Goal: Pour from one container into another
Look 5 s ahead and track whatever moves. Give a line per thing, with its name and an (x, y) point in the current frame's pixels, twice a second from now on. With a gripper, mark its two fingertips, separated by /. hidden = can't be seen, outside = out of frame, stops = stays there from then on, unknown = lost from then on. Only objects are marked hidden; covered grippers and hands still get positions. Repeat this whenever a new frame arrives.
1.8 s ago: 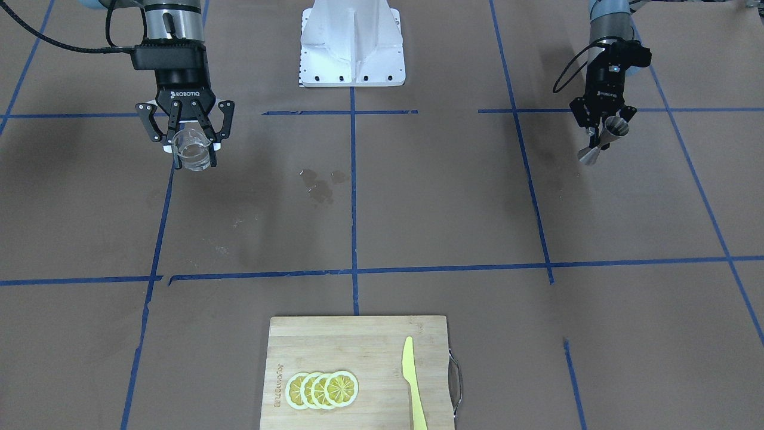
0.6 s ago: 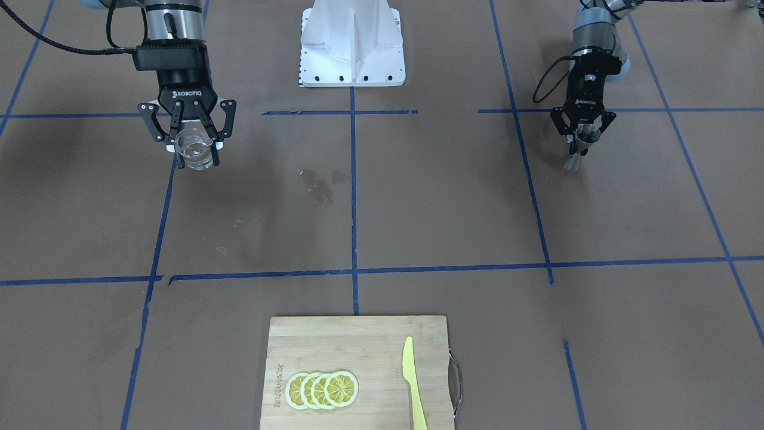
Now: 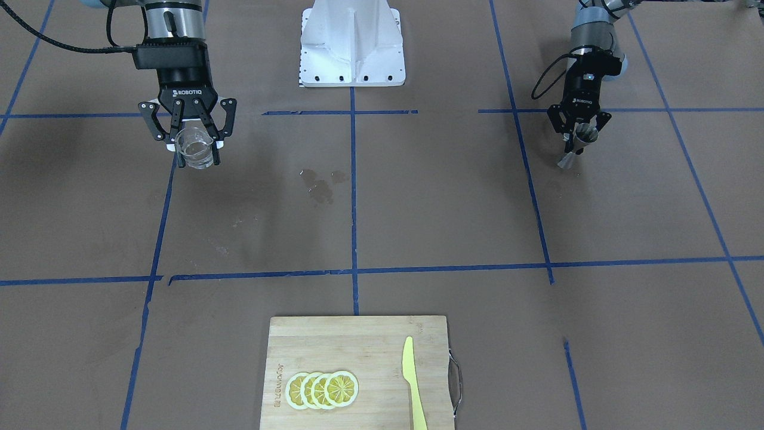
robot's left gripper: (578, 154)/(569, 152) (575, 153)/(566, 151) (571, 153)/(563, 151) (571, 152)/(562, 151) (570, 152)/(561, 151) (570, 152)/(561, 151) (569, 153)/(560, 151) (569, 153)/(560, 151) (571, 153)/(557, 150) (578, 152)/(553, 147) (593, 147)/(554, 141)

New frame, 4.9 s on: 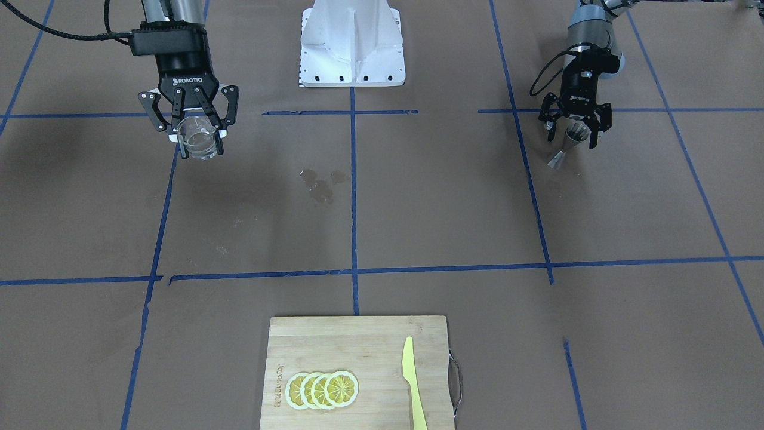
robot's left gripper: (591, 148)/(552, 141) (594, 145)/(555, 139) (594, 130)/(556, 123) (594, 114)/(557, 107) (611, 107)/(573, 103) (600, 94)/(561, 90) (558, 86)/(517, 84) (543, 86)/(500, 87) (546, 89)/(500, 92) (580, 93)/(531, 101) (650, 78)/(595, 97)

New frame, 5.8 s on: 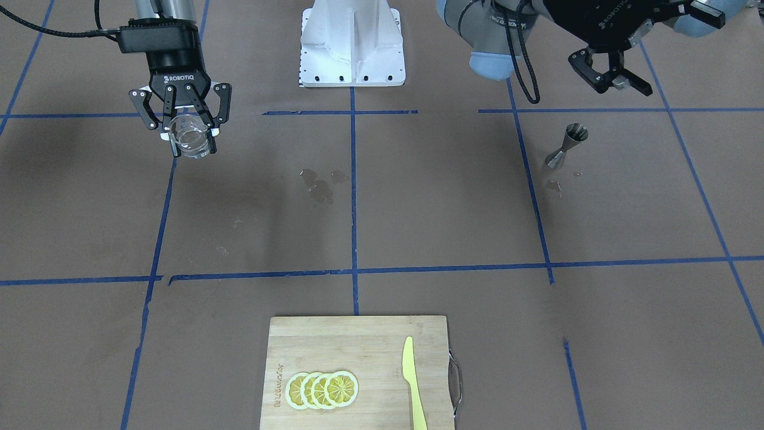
clear glass cup: (189, 135) (186, 135) (183, 135) (181, 136) (175, 138) (171, 142) (171, 154) (172, 175) (172, 184) stops
robot's left gripper: (720, 24)/(653, 88) (698, 14)/(635, 94) (695, 88)/(626, 162) (746, 246)/(635, 265) outside/(687, 300) outside outside outside outside outside outside
robot's right gripper: (211, 154)/(178, 158) (208, 153)/(176, 157) (205, 154)/(172, 157) (204, 155)/(171, 158) (196, 158)/(163, 161) (190, 161)/(158, 163) (181, 182)/(151, 183) (186, 198)/(159, 198) (189, 199)/(164, 199) stops

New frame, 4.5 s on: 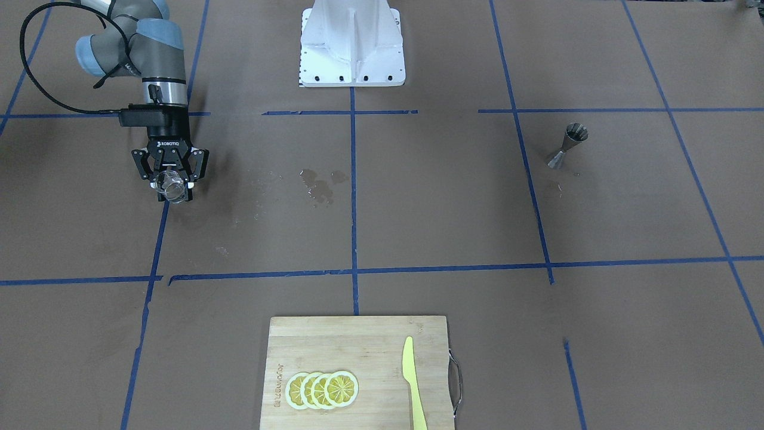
robot's right gripper: (189, 204)/(166, 204) (187, 205)/(164, 205) (190, 203)/(165, 203) (194, 198)/(159, 199) (198, 188)/(155, 191) (178, 167)/(132, 172) (137, 157)/(90, 164) (19, 175)/outside outside outside outside

